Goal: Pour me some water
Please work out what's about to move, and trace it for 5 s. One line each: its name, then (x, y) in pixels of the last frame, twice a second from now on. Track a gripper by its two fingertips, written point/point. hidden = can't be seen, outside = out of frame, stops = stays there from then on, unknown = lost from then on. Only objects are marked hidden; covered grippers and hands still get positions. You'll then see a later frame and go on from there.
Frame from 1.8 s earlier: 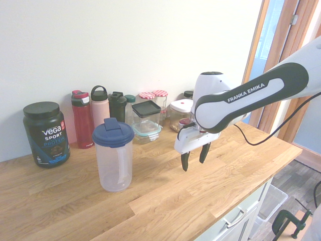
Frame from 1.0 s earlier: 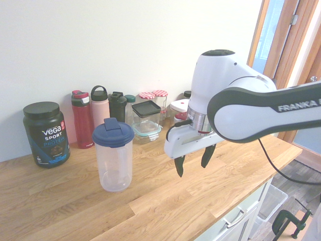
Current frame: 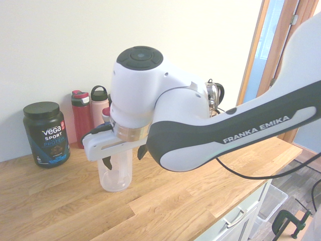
clear pitcher with blue lid: (114, 155) (114, 155) (115, 153) (114, 150) (123, 144) (165, 138) (215, 141) (233, 132) (244, 120) (238, 112) (229, 119)
white gripper with black fingers: (111, 170)/(139, 160) (111, 167)/(133, 160) (114, 163)/(130, 157) (118, 160)/(129, 155) (131, 154)/(140, 149) (178, 144)/(186, 140) (232, 141)/(237, 137) (250, 131)/(254, 128) (259, 116)/(263, 114) (250, 104)/(253, 102) (235, 109)/(238, 105)

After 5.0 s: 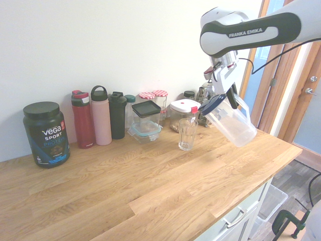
clear pitcher with blue lid: (229, 119) (222, 123) (219, 123) (228, 125) (235, 129) (237, 133) (210, 143) (179, 151) (152, 155) (124, 158) (112, 164)
white gripper with black fingers: (235, 109)/(238, 105) (225, 113)/(229, 110) (223, 114)/(226, 110) (236, 118)/(241, 114) (244, 126)/(250, 122) (247, 134)/(254, 130) (223, 149)/(231, 144) (193, 159)/(201, 154) (163, 163)/(173, 157) (133, 167)/(144, 161) (120, 174)/(132, 167)

